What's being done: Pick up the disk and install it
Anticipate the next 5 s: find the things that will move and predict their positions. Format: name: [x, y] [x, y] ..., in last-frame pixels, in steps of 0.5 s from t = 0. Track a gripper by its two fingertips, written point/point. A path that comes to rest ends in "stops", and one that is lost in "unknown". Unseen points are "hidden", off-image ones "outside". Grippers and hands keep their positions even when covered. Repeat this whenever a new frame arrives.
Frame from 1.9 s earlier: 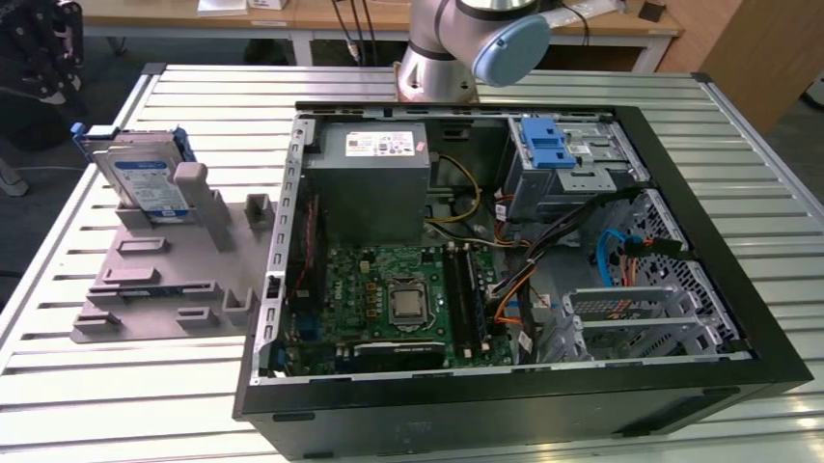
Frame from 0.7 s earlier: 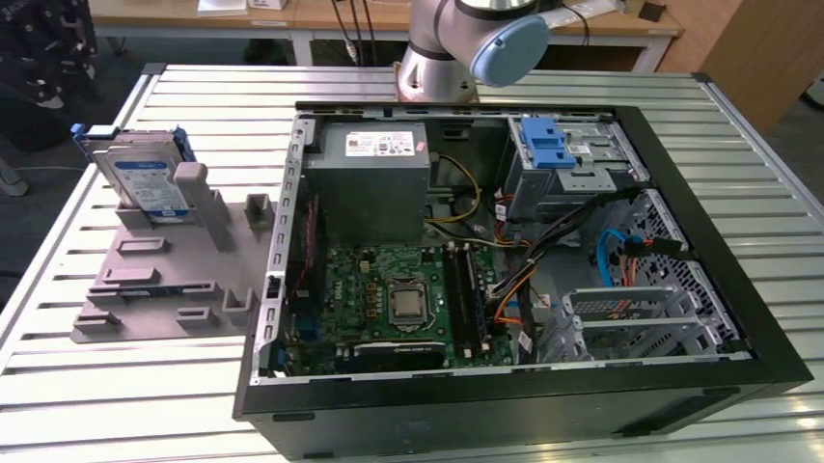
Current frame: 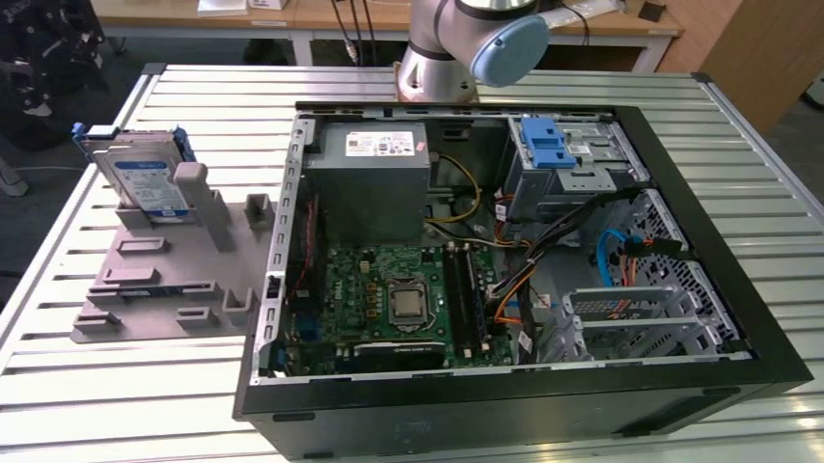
black robot gripper: [58, 136]/[106, 91] [60, 142]/[108, 95] [64, 147]/[110, 101] [70, 151]/[112, 109] [76, 155]/[114, 116] [80, 157]/[115, 121] [85, 159]/[117, 125] [88, 161]/[118, 129] [92, 162]/[120, 132] [96, 165]/[122, 135] [100, 168]/[125, 139]

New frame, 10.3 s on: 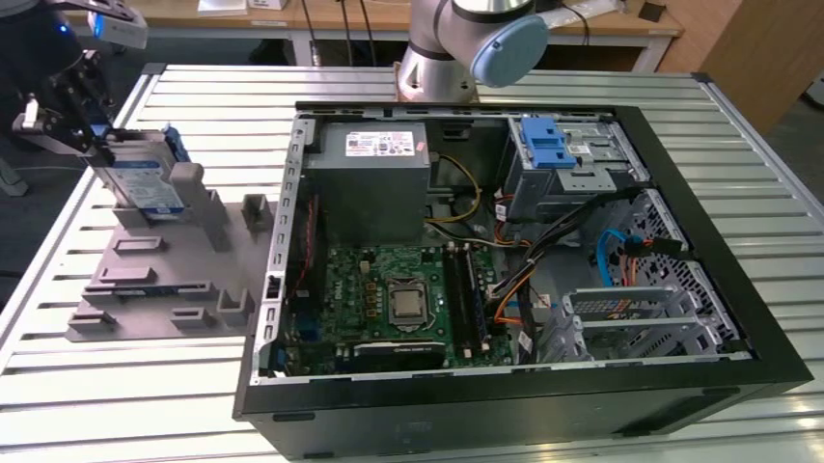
black robot gripper: [104, 163]/[113, 145] [103, 162]/[112, 144] [102, 161]/[111, 143] [100, 159]/[109, 141] [99, 158]/[108, 140] [98, 156]/[107, 138] [97, 154]/[106, 136] stops

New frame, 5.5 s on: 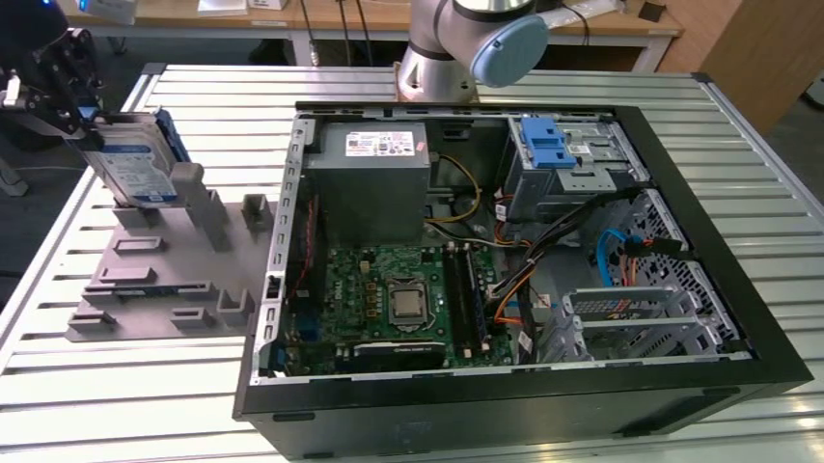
black robot gripper: [94, 148]/[103, 130] [93, 147]/[102, 129] [91, 145]/[100, 127] [90, 144]/[100, 126] [90, 143]/[99, 125] [89, 141]/[98, 123] [88, 140]/[97, 122] [87, 139]/[96, 121] [86, 137]/[95, 119] stops

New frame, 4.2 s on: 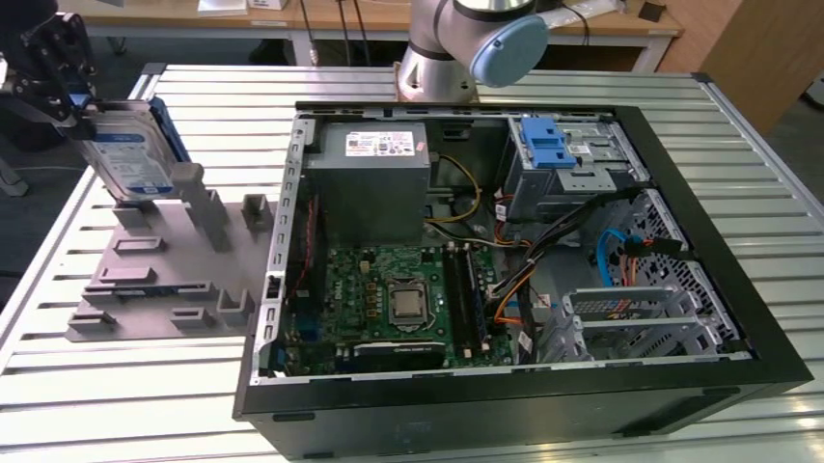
hard disk in blue caddy: [120, 148] [119, 146] [118, 144] [118, 143] [117, 141] [117, 140] [116, 138] [115, 136] [115, 134] stops
black robot gripper: [85, 136]/[94, 118] [84, 134]/[93, 116] [82, 132]/[91, 114] [81, 131]/[90, 113] [80, 130]/[89, 112] [79, 128]/[88, 110] [78, 127]/[87, 109] [76, 124]/[85, 106] [75, 122]/[84, 104] [73, 119]/[82, 101] [71, 116]/[80, 98]

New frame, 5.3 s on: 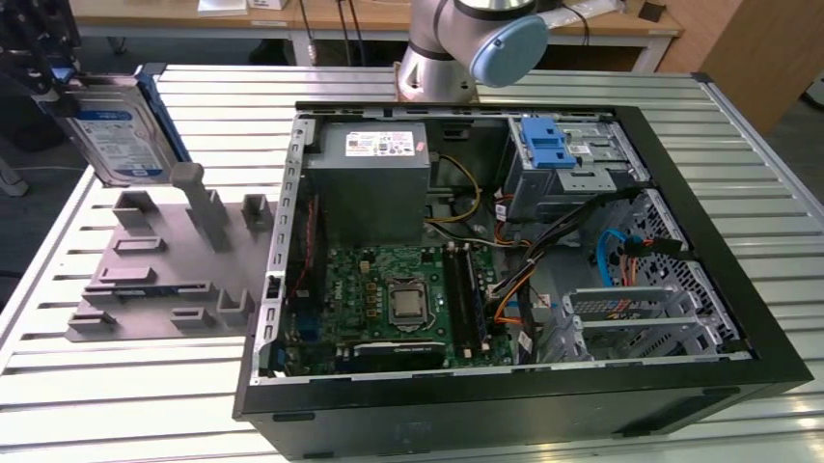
hard disk in blue caddy: [112, 127] [111, 125] [111, 122] [109, 119] [108, 117] [107, 115] [106, 112] [105, 110] [104, 108] stops
black robot gripper: [70, 114]/[79, 96] [68, 112]/[77, 94] [66, 108]/[75, 90] [64, 106]/[73, 88] [61, 103]/[71, 85] [59, 100]/[68, 82] [58, 97]/[67, 79] [56, 95]/[65, 77] [54, 92]/[63, 74] stops

